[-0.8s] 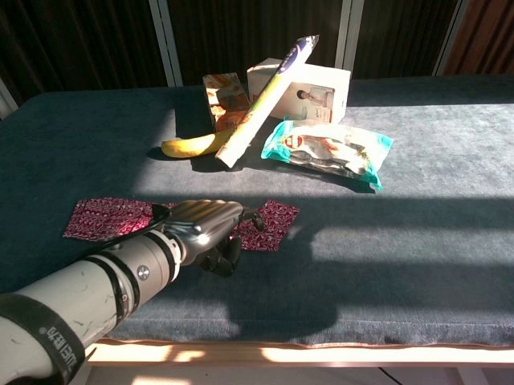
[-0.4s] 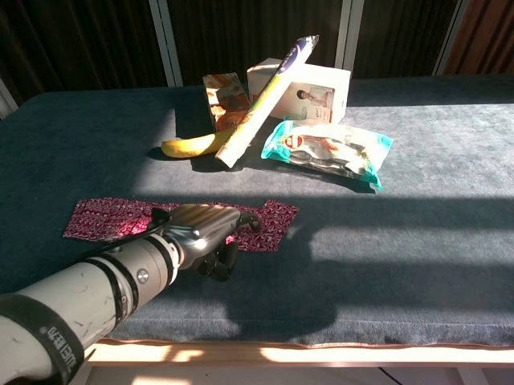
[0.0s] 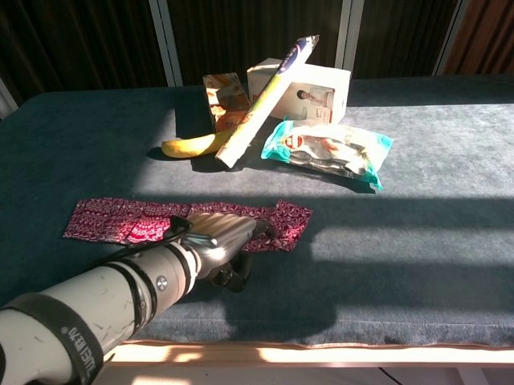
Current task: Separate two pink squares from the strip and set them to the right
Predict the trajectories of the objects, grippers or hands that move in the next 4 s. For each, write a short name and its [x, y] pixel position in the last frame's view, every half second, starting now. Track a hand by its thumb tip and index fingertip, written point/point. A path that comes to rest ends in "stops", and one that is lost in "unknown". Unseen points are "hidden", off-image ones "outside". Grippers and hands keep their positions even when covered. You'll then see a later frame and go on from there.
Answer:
pink patterned square packet: [285, 222] [310, 255] [327, 282] stops
pink patterned square packet: [259, 229] [259, 229] [259, 229] [259, 229] [259, 229] [280, 235] [302, 240] [311, 241] [311, 241]
silver and black robot hand: [246, 253]/[273, 235] [265, 292]/[299, 269] [260, 276]/[296, 253] [210, 243]/[239, 222] [216, 248]/[244, 229] [239, 258]/[266, 236] [262, 259]/[290, 237] [241, 242]/[273, 190] outside

